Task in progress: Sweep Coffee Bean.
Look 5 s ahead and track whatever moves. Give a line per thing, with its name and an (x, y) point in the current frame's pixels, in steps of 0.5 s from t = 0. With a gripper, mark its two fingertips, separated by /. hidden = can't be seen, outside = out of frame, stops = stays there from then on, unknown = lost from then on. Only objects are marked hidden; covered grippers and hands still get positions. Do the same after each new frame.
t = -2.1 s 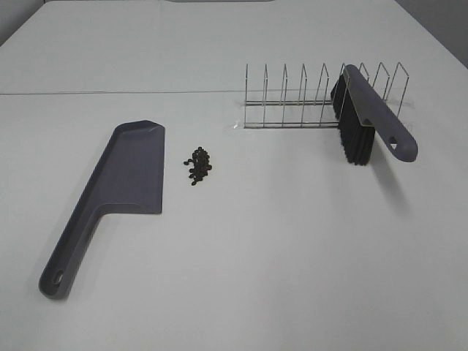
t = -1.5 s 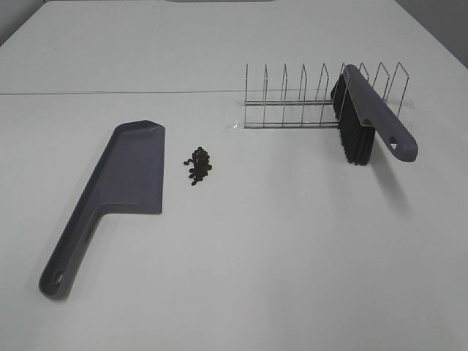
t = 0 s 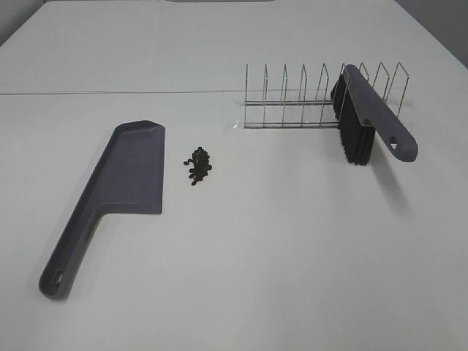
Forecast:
left gripper: outside outside outside outside outside outside outside (29, 210)/(72, 215) (50, 224)/(93, 230) (60, 227)/(95, 232) (70, 230)/(98, 234)

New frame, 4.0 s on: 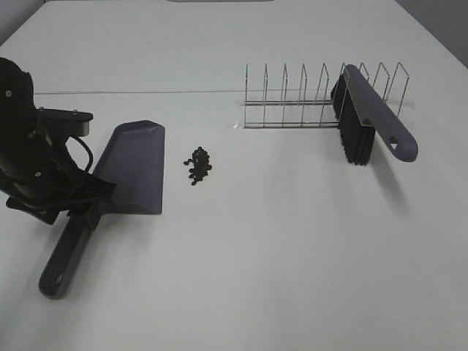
dark gray dustpan: (113, 193) (115, 194) (117, 195) (106, 188) (98, 157) (95, 144) stops
gray brush with black bristles: (368, 117) (368, 117) (368, 117) (368, 117) (368, 117) (368, 117) (368, 117) (368, 117) (368, 117) (368, 117) (375, 91)
left gripper: (50, 224)/(93, 230) (60, 227)/(95, 232) (70, 230)/(98, 234) (60, 224)/(88, 228) (49, 194)/(79, 199) (45, 184)/(76, 188) (45, 183)/(76, 188) (45, 183)/(76, 187) stops
right gripper: outside outside outside outside outside outside outside (413, 81)/(456, 78) (373, 79)/(422, 77) (350, 94)/(392, 95) (356, 76)/(392, 76)

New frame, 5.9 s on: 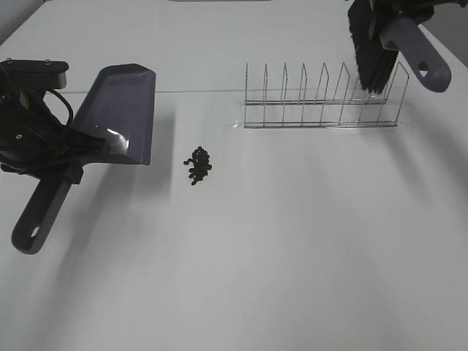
dark gray dustpan: (96, 143) (98, 169) (115, 201) (126, 204) (127, 204) (128, 205) (129, 205) (130, 202) (131, 184) (132, 167) (133, 166)
gray brush with black bristles: (390, 40) (368, 60) (331, 133) (291, 164) (236, 167) (194, 150) (254, 79) (354, 65) (399, 106) (401, 134) (399, 137)
pile of coffee beans: (199, 165) (199, 165) (199, 165) (191, 167) (167, 175) (145, 182) (136, 184) (136, 182) (136, 164) (137, 147) (138, 146)
left gripper: (46, 180)/(77, 184) (48, 204)/(79, 208) (66, 233)/(95, 239) (79, 239)/(107, 244) (80, 239)/(108, 244) (81, 239)/(110, 244) (81, 239)/(110, 244) (82, 236)/(110, 241) (82, 219)/(111, 224) (82, 205)/(112, 209) (83, 203)/(114, 208)
right gripper: (371, 39)/(395, 35) (341, 57)/(368, 52) (301, 134)/(324, 127) (264, 164)/(286, 157) (213, 167)/(237, 159) (174, 149)/(199, 142) (230, 75)/(257, 68) (327, 63)/(354, 56) (375, 109)/(402, 103) (378, 138)/(404, 132) (375, 139)/(401, 133)

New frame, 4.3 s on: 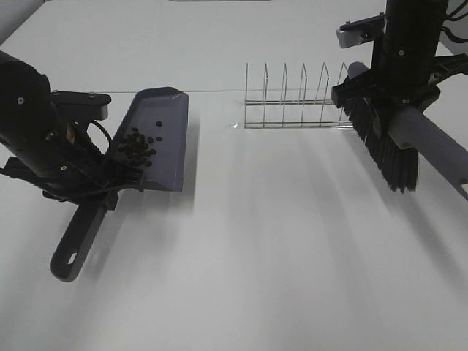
gray brush with black bristles: (402, 133) (400, 136) (398, 139) (396, 138) (388, 127) (383, 122) (381, 124) (381, 126) (382, 122) (378, 121) (374, 119)
right gripper: (380, 137)/(406, 131) (377, 139)/(402, 133) (374, 140)/(399, 134) (371, 138)/(395, 133) (368, 126)/(391, 122) (363, 121)/(386, 117) (361, 123)/(384, 119) (360, 126)/(384, 122) (361, 122)/(387, 118) (356, 111)/(392, 109) (352, 101)/(397, 100)

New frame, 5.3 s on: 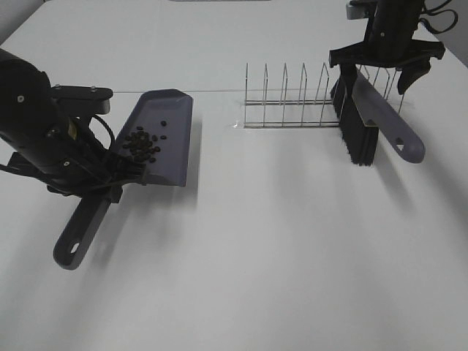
dark gray dustpan: (135, 163) (145, 173) (153, 182) (158, 191) (161, 195) stops
pile of coffee beans: (141, 145) (150, 157) (157, 167) (163, 175) (166, 179) stops
left gripper: (86, 198)/(116, 203) (100, 207)/(129, 212) (99, 208)/(134, 213) (90, 204)/(134, 209) (48, 165)/(101, 173) outside outside outside outside outside outside
right gripper: (349, 94)/(401, 94) (344, 58)/(400, 59) (350, 48)/(410, 49) (362, 52)/(427, 50) (382, 67)/(455, 63) outside outside outside outside outside outside

